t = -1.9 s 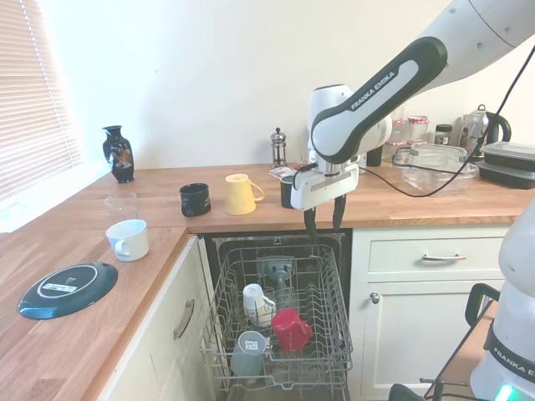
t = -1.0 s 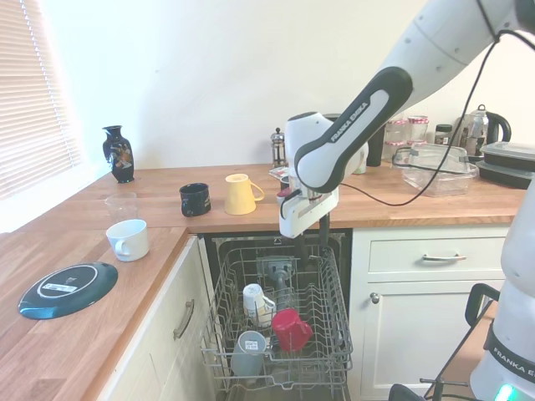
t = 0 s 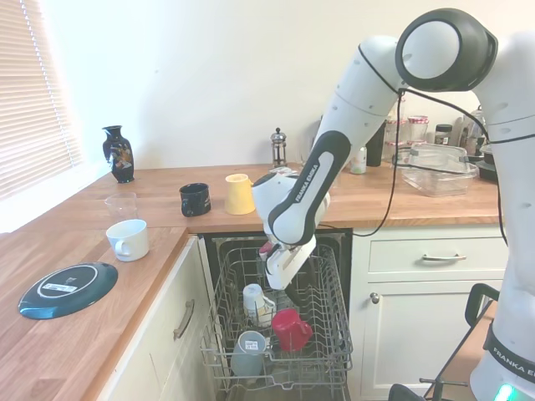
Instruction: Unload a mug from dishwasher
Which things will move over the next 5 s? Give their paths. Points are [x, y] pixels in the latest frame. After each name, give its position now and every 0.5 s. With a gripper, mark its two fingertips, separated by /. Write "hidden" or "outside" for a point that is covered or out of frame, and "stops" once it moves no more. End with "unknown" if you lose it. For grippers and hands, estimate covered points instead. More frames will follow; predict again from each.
red mug: [291, 330] [291, 330] [291, 330] [291, 330] [291, 330] [291, 330] [289, 328] [288, 327] [288, 313] [291, 282] [295, 250]
robot gripper: [300, 305]/[314, 282] [303, 319]/[313, 295] [298, 327]/[307, 304] [301, 331]/[309, 308] [301, 336]/[306, 313] [303, 334]/[304, 317] [303, 331]/[305, 319] [304, 328]/[305, 321] [305, 314]/[306, 310] [307, 284]/[309, 280] [309, 255]/[312, 251]

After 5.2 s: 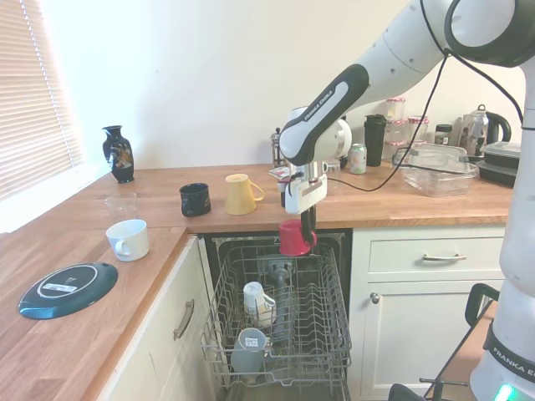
red mug: [296, 237] [305, 221] [315, 212] [325, 203] [327, 203] [330, 202] stops
robot gripper: [310, 243]/[313, 239] [318, 224]/[322, 220] [329, 215]/[332, 211] [340, 206]/[343, 202] [341, 208]/[345, 204] [342, 207]/[347, 203] [345, 205]/[349, 200] [344, 207]/[348, 203] [343, 208]/[349, 204] [342, 212]/[353, 207] [349, 218]/[365, 211]

